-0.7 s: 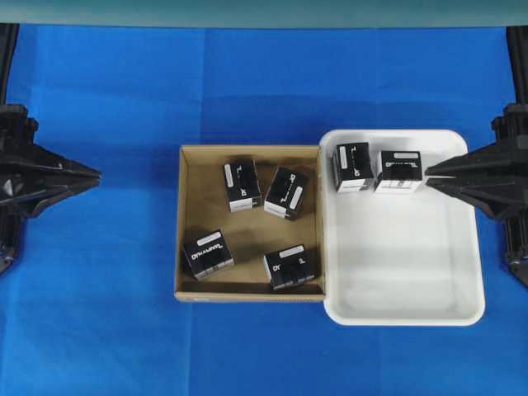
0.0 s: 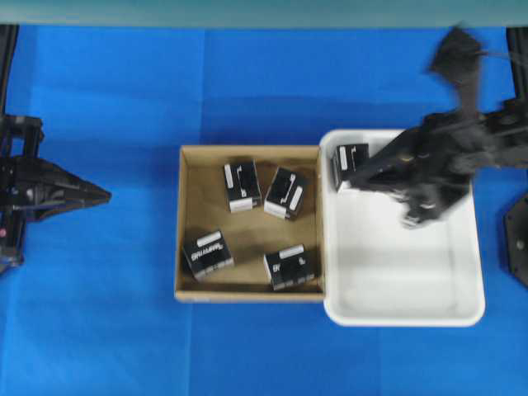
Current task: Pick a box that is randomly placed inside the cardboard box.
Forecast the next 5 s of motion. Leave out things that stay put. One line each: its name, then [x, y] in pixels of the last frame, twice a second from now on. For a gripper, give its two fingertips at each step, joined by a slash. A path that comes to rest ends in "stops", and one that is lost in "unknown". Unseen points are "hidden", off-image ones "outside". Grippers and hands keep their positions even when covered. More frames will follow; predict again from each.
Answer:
robot's left gripper: [95, 187]/[95, 187] [96, 195]/[96, 195] [86, 196]/[86, 196] [81, 194]/[81, 194] [81, 194]/[81, 194] [81, 194]/[81, 194] [81, 194]/[81, 194] [82, 195]/[82, 195] [78, 193]/[78, 193] [70, 190]/[70, 190] [70, 190]/[70, 190]
robot's right gripper: [353, 180]/[354, 180] [265, 175]/[265, 175] [230, 172]/[231, 171] [217, 171]/[244, 160] [209, 184]/[260, 171] [212, 188]/[263, 179] [218, 186]/[250, 182] [212, 174]/[246, 169] [255, 177]/[289, 160] [322, 219]/[346, 188] [359, 239]/[364, 204]

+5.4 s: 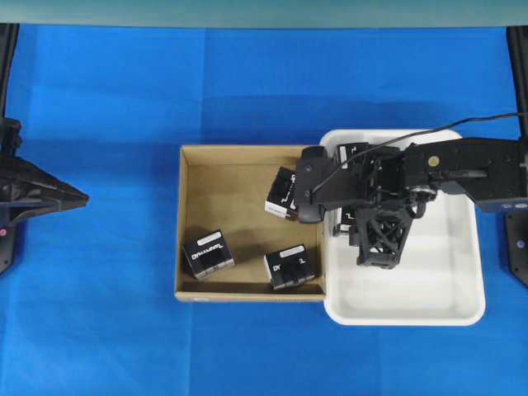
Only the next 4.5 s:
small black box with white label: [359, 218] [363, 223] [363, 228] stops
robot's left gripper: [70, 190]/[70, 190] [75, 191]/[75, 191] [73, 189]/[73, 189] [73, 195]/[73, 195] [71, 194]/[71, 194] [68, 184]/[68, 184] [66, 178]/[66, 178] [64, 177]/[64, 177] [60, 178]/[60, 178] unknown
robot's right gripper: [355, 241]/[355, 208] [361, 246]/[359, 211] [356, 252]/[354, 197] [364, 226]/[369, 163] [456, 215]/[450, 147] [472, 216]/[464, 148] stops

